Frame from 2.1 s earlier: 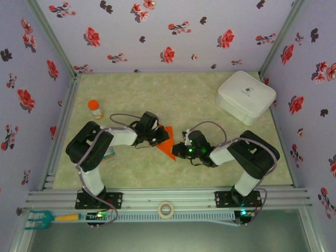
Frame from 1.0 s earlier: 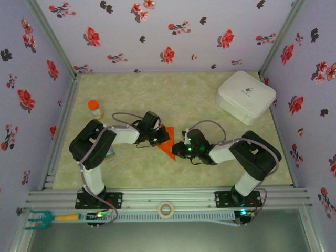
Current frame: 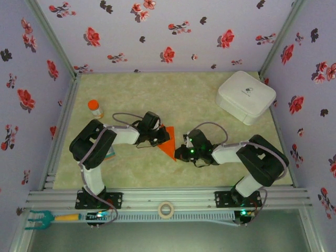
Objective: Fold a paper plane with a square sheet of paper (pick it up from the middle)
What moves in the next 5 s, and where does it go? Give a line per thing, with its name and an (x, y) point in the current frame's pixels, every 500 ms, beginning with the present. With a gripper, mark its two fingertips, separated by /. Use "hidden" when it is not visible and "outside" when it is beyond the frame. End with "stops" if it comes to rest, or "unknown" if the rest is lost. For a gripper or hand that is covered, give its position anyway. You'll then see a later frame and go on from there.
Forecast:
robot's right gripper: (174, 156)/(175, 156) (176, 158)/(177, 158) (177, 154)/(180, 156) (170, 149)/(170, 149) (170, 153)/(170, 153) (173, 156)/(173, 156) (178, 161)/(178, 161) (175, 151)/(175, 151) (172, 148)/(172, 148) (174, 151)/(174, 151) (174, 151)/(174, 151)

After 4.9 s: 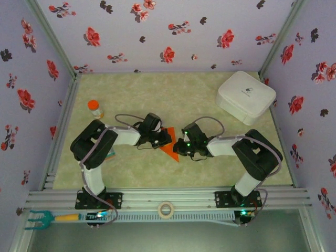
robot's left gripper: (171, 142)/(171, 142) (164, 133)/(164, 133) (159, 126)/(159, 126) (160, 120)/(161, 120) (171, 140)/(172, 140) stops
robot's right gripper: (174, 151)/(174, 151) (174, 151)/(174, 151) (174, 151)/(174, 151) (174, 151)/(174, 151) (174, 151)/(174, 151) (174, 153)/(174, 153) (175, 156)/(175, 156) (181, 161)/(181, 161) (184, 161)/(186, 162) (181, 160)/(184, 162) (179, 153)/(182, 155)

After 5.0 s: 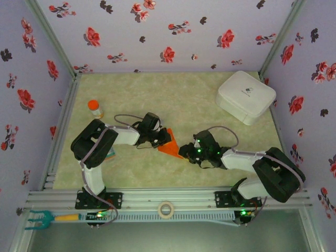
orange folded paper: (168, 143) (169, 143) (170, 142) (176, 136) (181, 134) (179, 138) (175, 142) (175, 143) (176, 144) stops
robot's left gripper: (171, 141)/(171, 141) (171, 141)/(171, 141) (170, 137)/(172, 136) (164, 130)/(167, 128) (147, 129)/(152, 127) (130, 132)/(136, 129) (136, 134)/(140, 131) (148, 136)/(150, 135) (169, 134)/(169, 134) (171, 140)/(171, 140) (172, 141)/(172, 141)
robot's right gripper: (179, 153)/(182, 156) (178, 152)/(180, 154) (178, 151)/(178, 151) (185, 147)/(186, 147) (198, 134)/(198, 134) (176, 155)/(179, 152) (178, 147)/(182, 146) (174, 151)/(175, 152) (174, 151)/(175, 152) (174, 147)/(176, 149) (187, 142)/(191, 146)

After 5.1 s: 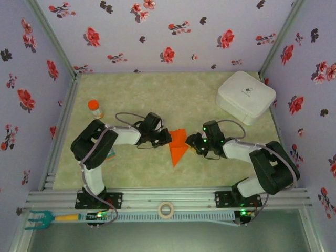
orange folded paper: (177, 145) (177, 145) (177, 145) (177, 145) (178, 145) (179, 144) (181, 141) (183, 138) stops
robot's left gripper: (172, 141)/(172, 141) (172, 142)/(172, 141) (172, 142)/(172, 142) (173, 142)/(173, 142) (173, 143)/(173, 143) (173, 142)/(175, 141) (174, 140)/(179, 140) (176, 147)/(184, 152) (176, 148)/(182, 153) (176, 149)/(179, 152) (177, 150)/(177, 151)
robot's right gripper: (187, 142)/(191, 147) (183, 140)/(187, 144) (181, 137)/(185, 140) (179, 137)/(182, 139) (179, 137)/(182, 139) (181, 138)/(181, 138) (187, 136)/(187, 136) (188, 135)/(188, 135) (188, 135)/(188, 135) (188, 135)/(188, 135) (188, 134)/(190, 137)

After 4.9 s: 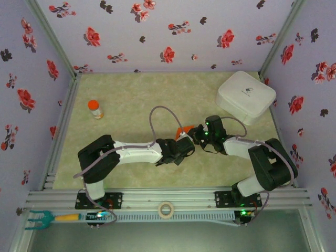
robot's right gripper: (187, 134)/(188, 135) (199, 132)/(204, 137) (197, 135)/(200, 139) (187, 141)/(188, 141) (182, 139)/(183, 139) stops

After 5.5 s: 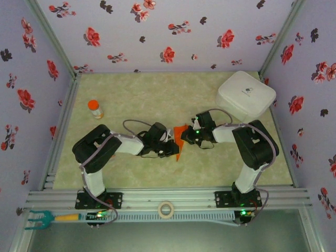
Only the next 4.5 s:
orange folded paper: (180, 138) (179, 139) (179, 139) (178, 139) (179, 139) (179, 139) (179, 139) (178, 139) (180, 143) (180, 145)
robot's left gripper: (179, 153)/(180, 153) (179, 156)/(180, 156) (179, 158)/(180, 158) (178, 161)/(180, 161) (177, 154)/(177, 154) (184, 148)/(184, 148) (183, 153)/(183, 153) (179, 166)/(179, 166) (172, 155)/(172, 155) (180, 149)/(180, 149)
robot's right gripper: (181, 139)/(182, 139) (181, 139)/(182, 139) (181, 139)/(182, 140) (181, 139)/(182, 140) (181, 139)/(181, 140) (181, 139)/(181, 140) (181, 139)/(181, 140) (181, 140)/(181, 140) (181, 142)/(181, 143) (182, 146)/(182, 146)

